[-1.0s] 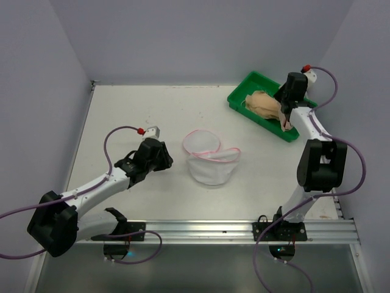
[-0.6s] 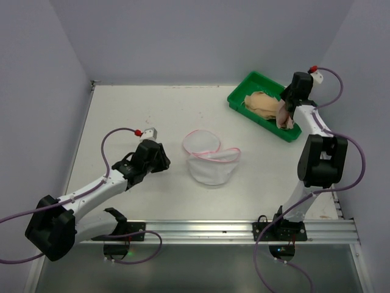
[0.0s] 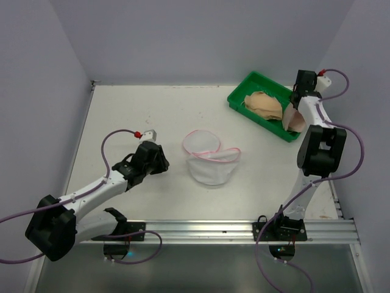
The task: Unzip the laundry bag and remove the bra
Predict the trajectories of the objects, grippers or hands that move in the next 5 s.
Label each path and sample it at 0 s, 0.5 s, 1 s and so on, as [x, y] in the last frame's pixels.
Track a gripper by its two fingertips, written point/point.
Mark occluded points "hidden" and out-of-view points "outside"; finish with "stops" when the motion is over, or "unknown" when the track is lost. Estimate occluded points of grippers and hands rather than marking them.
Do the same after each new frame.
white mesh laundry bag with pink trim: [211, 158] [211, 158] [211, 158] [211, 158] [211, 158] [211, 158] [211, 158] [203, 152] [187, 145] [178, 146] [180, 151]
pink bra: [294, 118] [282, 111] [272, 101] [283, 113] stops
beige bra: [263, 105] [263, 105] [252, 99] stops
robot's left gripper: [161, 164]/[168, 163] [161, 165]/[168, 163] [158, 165]/[165, 164] [158, 166]/[165, 165] [163, 164]/[170, 163] [171, 151]/[182, 148] [180, 144]/[189, 142] [186, 143]/[186, 143] [154, 118]/[154, 118] [144, 127]/[144, 127] [158, 132]/[158, 132]
robot's right gripper: [298, 103]/[299, 103] [274, 91]/[274, 91] [272, 84]/[272, 84] [289, 105]/[294, 109] [266, 91]/[280, 99] [221, 140]/[236, 142] [215, 153]/[229, 155] [217, 154]/[231, 156] [210, 159]/[223, 160] [198, 160]/[209, 163] [194, 157]/[197, 158]

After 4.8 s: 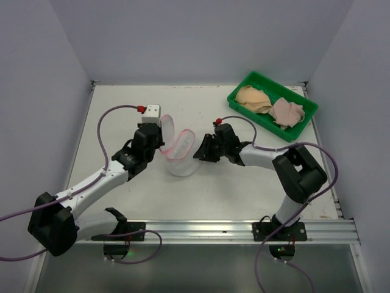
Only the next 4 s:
robot's left gripper: [157, 129]/[157, 129] [173, 139]/[173, 139] [186, 153]/[189, 155] [186, 167]/[188, 168] [182, 164]/[195, 173] [188, 134]/[210, 140] [127, 125]/[150, 121] [101, 144]/[125, 139] [102, 148]/[127, 143]
robot's right gripper: [194, 156]/[199, 158] [193, 158]/[195, 159] [193, 158]/[194, 159] [198, 157]/[201, 158] [213, 146]/[228, 149] [241, 130]/[263, 134] [283, 127]/[308, 133] [295, 148]/[320, 151] [292, 149]/[318, 152]

